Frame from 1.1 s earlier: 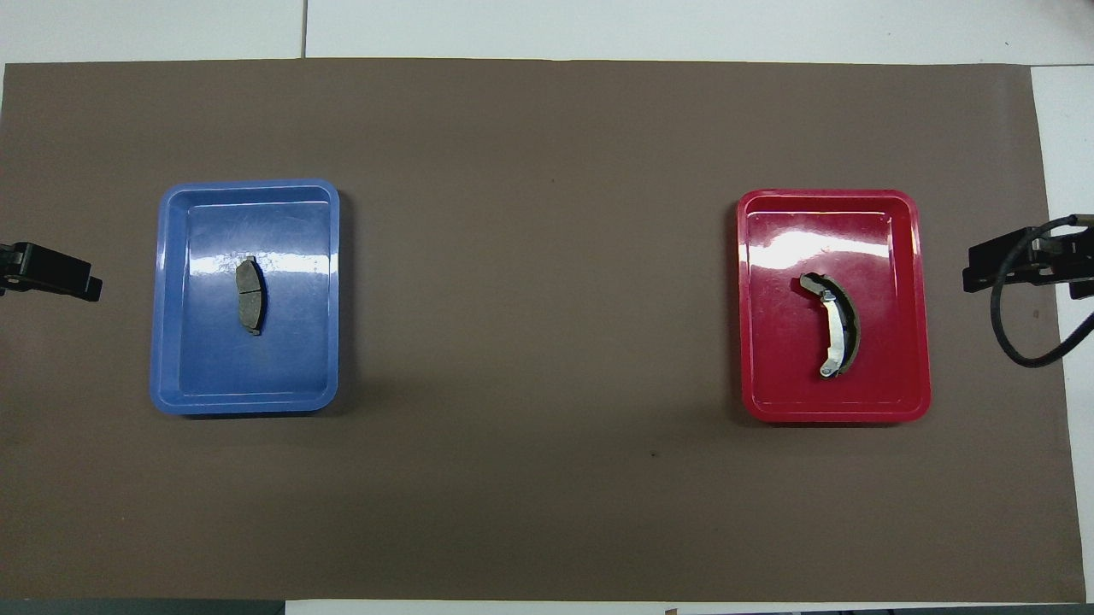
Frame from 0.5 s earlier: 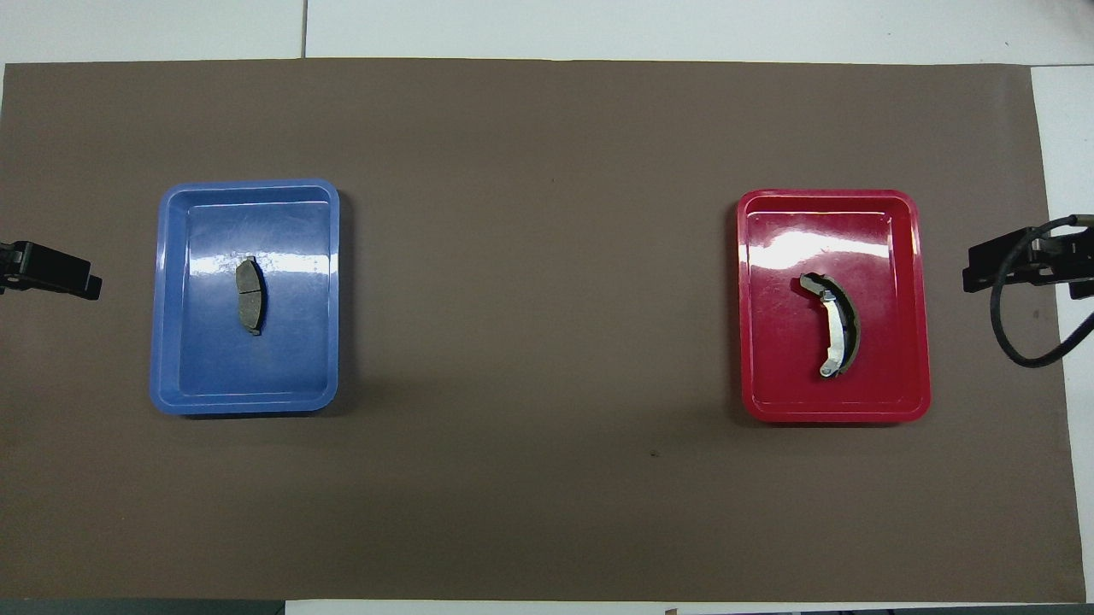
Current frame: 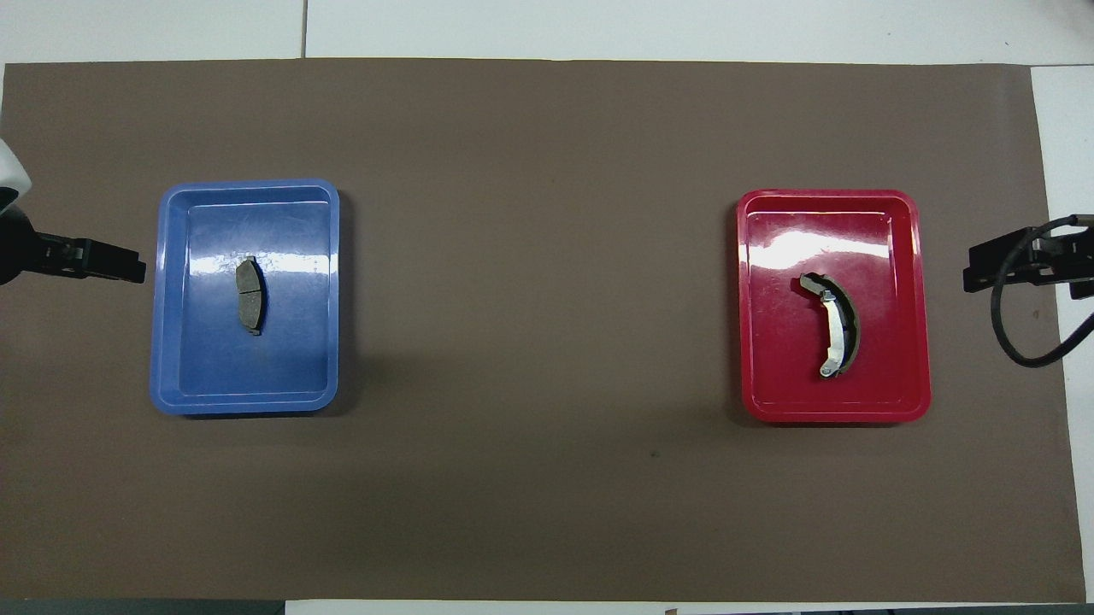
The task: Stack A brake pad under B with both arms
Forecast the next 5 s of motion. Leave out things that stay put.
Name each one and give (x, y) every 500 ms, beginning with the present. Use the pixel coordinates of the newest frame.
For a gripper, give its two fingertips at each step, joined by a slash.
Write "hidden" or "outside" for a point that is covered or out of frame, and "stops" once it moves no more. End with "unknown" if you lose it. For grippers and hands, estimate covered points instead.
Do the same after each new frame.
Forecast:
small grey brake pad: (250, 296) (250, 296) (250, 296) (248, 295) (269, 296) (369, 303) (464, 307) (492, 302) stops
curved brake shoe: (832, 323) (832, 323) (832, 323) (832, 323) (832, 323) (832, 323) (832, 323) (834, 320) (793, 309) (704, 292) (643, 294)
robot's left gripper: (131, 268)/(48, 262) (220, 279)/(152, 272) (261, 283)/(201, 277) (262, 287)/(232, 288) (257, 283)/(230, 284) (360, 284)/(334, 284) (478, 296)/(453, 297) (514, 295)/(474, 294) (464, 269)/(404, 276) (340, 257)/(275, 261) (195, 250)/(121, 255)
robot's right gripper: (1075, 286)/(974, 280) (1075, 286)/(974, 280) (1058, 281)/(961, 275) (952, 288)/(876, 290) (879, 312)/(817, 317) (870, 313)/(810, 319) (859, 317)/(814, 322) (849, 319)/(822, 322) (841, 294)/(812, 298) (724, 291)/(694, 292) (604, 292)/(574, 291)

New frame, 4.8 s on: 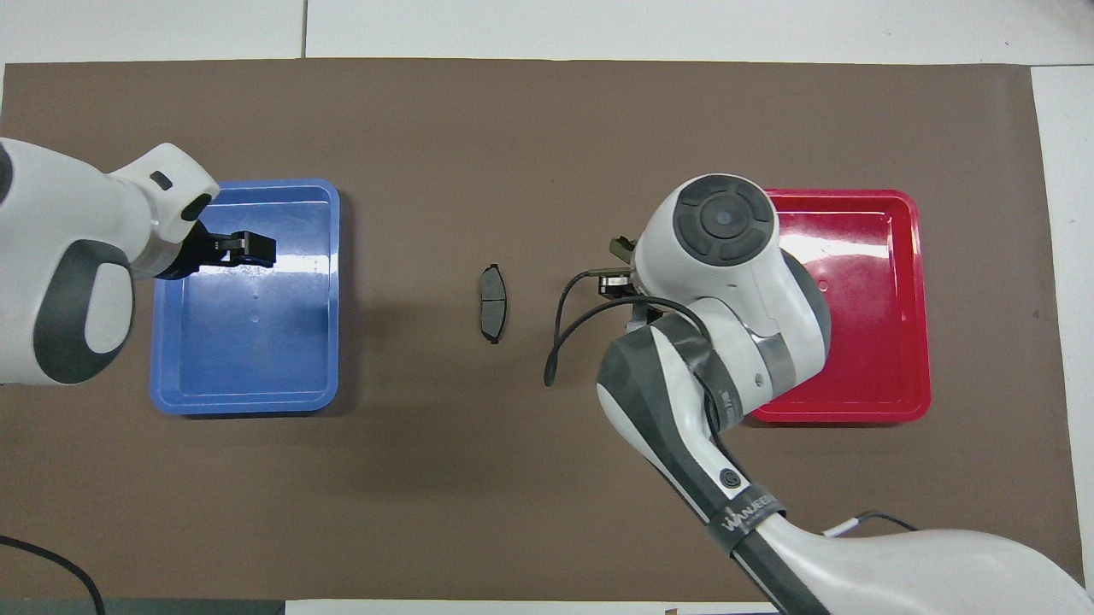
curved brake shoe: (643, 294) hidden hidden hidden hidden hidden (494, 309) stops
robot's left gripper: (263, 253)/(195, 258) (123, 246)/(40, 250) (103, 263)/(16, 266) stops
robot's right gripper: (664, 294)/(634, 294) (565, 296)/(537, 295) (536, 309)/(509, 308) (526, 308)/(498, 307) (524, 308)/(497, 307) (520, 305)/(490, 304) (536, 304)/(476, 304) (658, 236)/(589, 223) (856, 216)/(777, 199) (1043, 245)/(952, 229) outside/(1011, 271)

